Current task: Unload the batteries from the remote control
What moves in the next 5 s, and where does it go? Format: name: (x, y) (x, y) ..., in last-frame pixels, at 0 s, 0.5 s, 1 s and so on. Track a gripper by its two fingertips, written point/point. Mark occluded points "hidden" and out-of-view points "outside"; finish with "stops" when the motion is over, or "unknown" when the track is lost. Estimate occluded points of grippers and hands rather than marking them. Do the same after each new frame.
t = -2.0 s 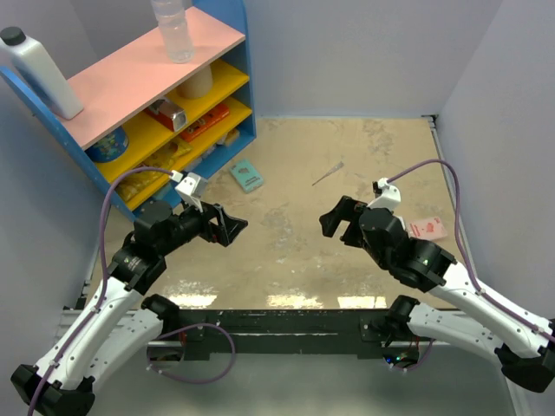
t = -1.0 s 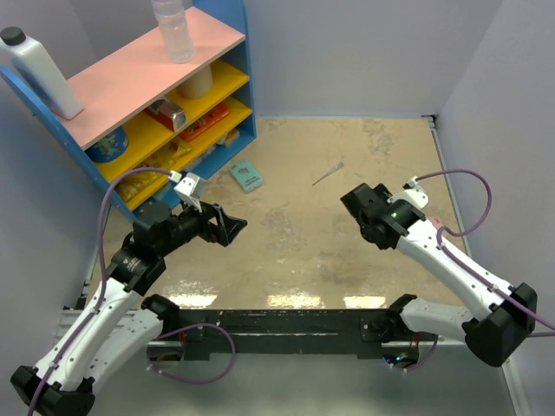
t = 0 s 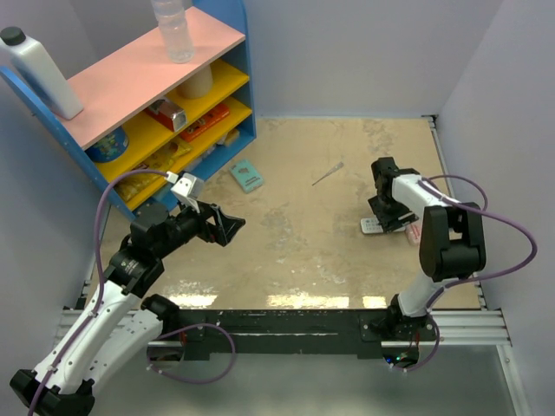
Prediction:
grey and white remote control: (382, 225) (383, 225) (383, 225) (365, 210) (302, 218) (290, 231) (280, 237) (278, 239) (274, 242) stops
robot's left gripper: (220, 208)/(243, 219) (220, 208)/(244, 219) (220, 208)/(243, 219) (218, 208)/(242, 218) (243, 207)/(259, 217) (265, 202)/(273, 215) (271, 212)/(276, 221) (272, 217)/(276, 221) (263, 225)/(273, 223) (258, 230)/(269, 226) (257, 231)/(269, 226)
robot's right gripper: (378, 214)/(388, 232) (378, 215)/(388, 233) (380, 221)/(386, 233) (357, 203)/(368, 213) (298, 220)/(301, 216) (287, 235)/(286, 229) (276, 241)/(275, 235) (272, 241)/(274, 234) (271, 230)/(282, 224) (261, 238)/(270, 233) (263, 237)/(265, 236)

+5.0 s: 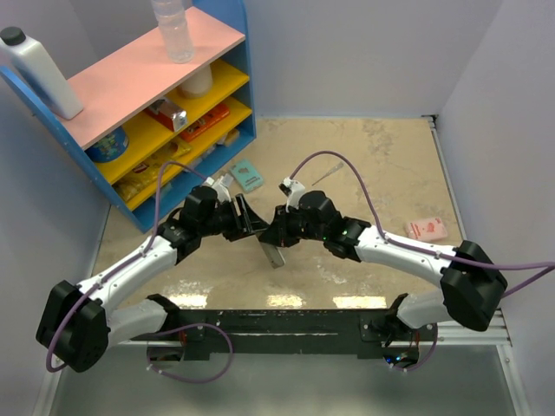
grey and white remote control: (271, 244) (270, 234) (277, 223) (271, 223) (270, 226) (270, 229) (270, 232) (271, 234) stops
small grey battery cover: (273, 252) (272, 243) (279, 232) (272, 234) (271, 237) (271, 239) (271, 242) stops
robot's left gripper: (257, 231)/(269, 226) (248, 209)/(265, 207) (252, 229)/(264, 234) (263, 239)/(267, 245) (268, 246)/(268, 249) (269, 248)/(269, 249) (268, 250)/(267, 251) (267, 252)/(267, 252) (267, 254)/(268, 254) (268, 255)/(268, 256) (256, 243)/(264, 246)
robot's right gripper: (263, 237)/(265, 236) (265, 227)/(268, 227) (275, 215)/(277, 214) (268, 212)/(270, 212) (269, 217)/(269, 217) (269, 220)/(269, 220) (268, 225)/(276, 220) (267, 224)/(274, 219) (266, 222)/(270, 219) stops

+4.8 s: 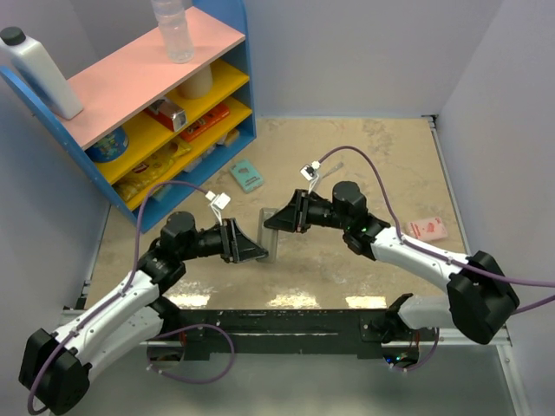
robot's left gripper: (261, 250)/(267, 251) (241, 226)/(252, 236) (254, 228)/(262, 246) (266, 235)/(271, 256) (267, 236)/(272, 257) stops
robot's right gripper: (266, 223)/(268, 223) (273, 224)/(276, 224) (273, 229)/(275, 229) stops

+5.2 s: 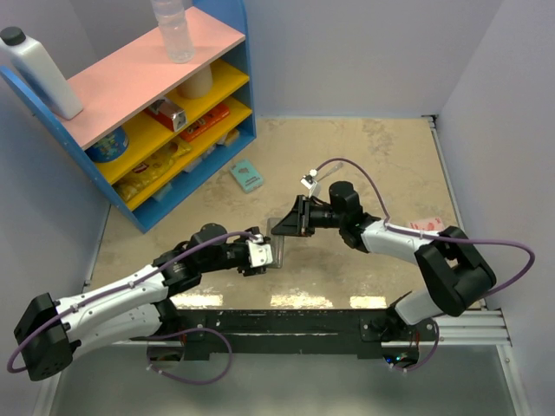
grey and white remote control: (275, 243) (275, 243) (275, 243) (277, 242) (281, 236) (286, 242) (295, 252) stops
small grey battery cover: (274, 250) (274, 250) (274, 250) (272, 250) hidden hidden hidden (239, 254) stops
robot's left gripper: (270, 239)/(273, 259) (268, 237)/(272, 257) (266, 236)/(271, 256) (265, 235)/(271, 254) (257, 234)/(265, 252) (254, 220)/(266, 243) (247, 215)/(262, 237) (234, 201)/(258, 223) (218, 198)/(245, 215) stops
robot's right gripper: (272, 232)/(274, 233) (272, 231)/(274, 232) (272, 233)/(275, 234) (275, 233)/(278, 234) (277, 225)/(281, 226) (283, 236)/(287, 237) (290, 239)/(296, 240) (302, 215)/(315, 217) (326, 167)/(336, 172) (335, 165)/(344, 170) (338, 166)/(343, 169)

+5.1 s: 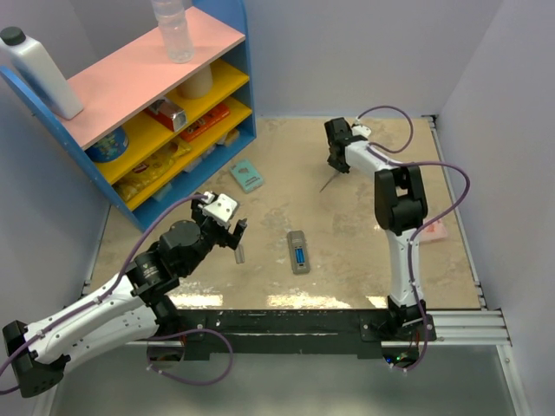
thin clear-handled screwdriver: (332, 179) (323, 195) (298, 207) (297, 204) (296, 211) (294, 217) (292, 220) (295, 224) (308, 233) (317, 233) (319, 237)
robot's left gripper: (220, 201)/(245, 218) (240, 206)/(259, 218) (276, 209)/(291, 219) (293, 214)/(300, 219) (298, 219)/(298, 219) (292, 224)/(292, 224) (291, 226)/(291, 226) (286, 222)/(293, 229) (278, 222)/(290, 229) (276, 237)/(288, 240) (272, 235)/(283, 237)
robot's right gripper: (339, 167)/(342, 168) (327, 180)/(328, 180) (300, 190)/(300, 190) (300, 188)/(300, 188) (298, 197)/(307, 198) (300, 200)/(308, 201) (299, 204)/(307, 204) (300, 205)/(301, 205) (315, 217)/(317, 216) (328, 215)/(330, 215) (325, 221)/(327, 221)

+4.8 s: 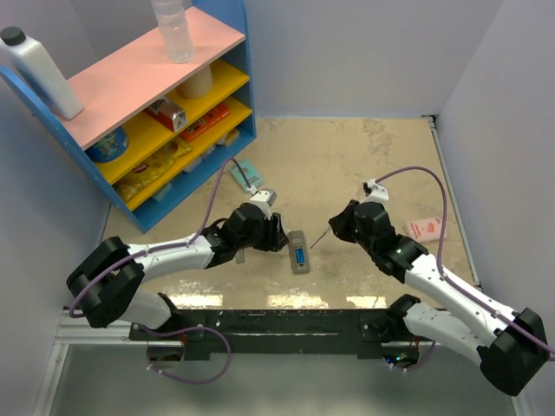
thin clear-handled screwdriver: (323, 235) (313, 240) (309, 236) (310, 236) (309, 237) (307, 240) (307, 242) hidden hidden hidden (314, 241)
robot's left gripper: (276, 237)/(287, 239) (273, 236)/(283, 238) (277, 242)/(286, 243) (280, 244)/(288, 245) (282, 246)/(290, 247) (285, 248)/(291, 249) stops
robot's right gripper: (332, 221)/(334, 221) (319, 227)/(321, 227) (312, 223)/(314, 223) (312, 225)/(315, 225) (311, 226)/(313, 226) (302, 228)/(304, 228) (306, 232)/(308, 232) (302, 232)/(304, 232) (302, 241)/(305, 241) (316, 236)/(318, 237) (316, 234)/(318, 235)

